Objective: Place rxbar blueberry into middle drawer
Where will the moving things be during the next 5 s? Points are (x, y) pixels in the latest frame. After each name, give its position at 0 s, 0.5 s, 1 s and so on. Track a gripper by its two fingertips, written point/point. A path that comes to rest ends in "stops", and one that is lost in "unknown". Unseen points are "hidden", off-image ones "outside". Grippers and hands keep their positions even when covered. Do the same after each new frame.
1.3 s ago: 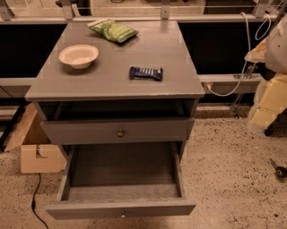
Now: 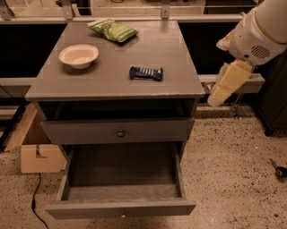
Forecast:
dark blue rxbar snack bar: (146, 73) (146, 73) (146, 73) (146, 73) (146, 73) (146, 73) (147, 72) (148, 71) (149, 70) (156, 66) (160, 69)
robot gripper: (213, 103)/(213, 90) (193, 90)/(194, 76) (172, 77)/(175, 62) (154, 70)/(159, 55) (143, 78)/(149, 62) (139, 83)/(147, 65) (140, 81)/(146, 67) (144, 76)/(147, 67) (145, 74)/(147, 67) (151, 70)/(153, 63) (155, 73)/(157, 66)

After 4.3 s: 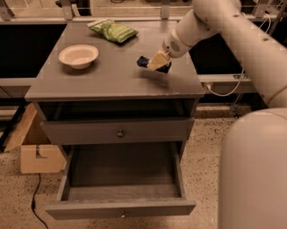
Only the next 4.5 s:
dark blue rxbar snack bar: (154, 65) (159, 68) (161, 73) (162, 87) (154, 123) (144, 142) (138, 156) (134, 166) (130, 176) (125, 178)
robot gripper: (150, 68)/(152, 62) (154, 72)/(156, 65) (156, 77)/(157, 69) (156, 91)/(158, 83) (149, 126)/(152, 118) (139, 146)/(141, 137) (133, 159)/(136, 151) (129, 169)/(132, 162) (126, 178)/(128, 172) (121, 180)/(124, 174)

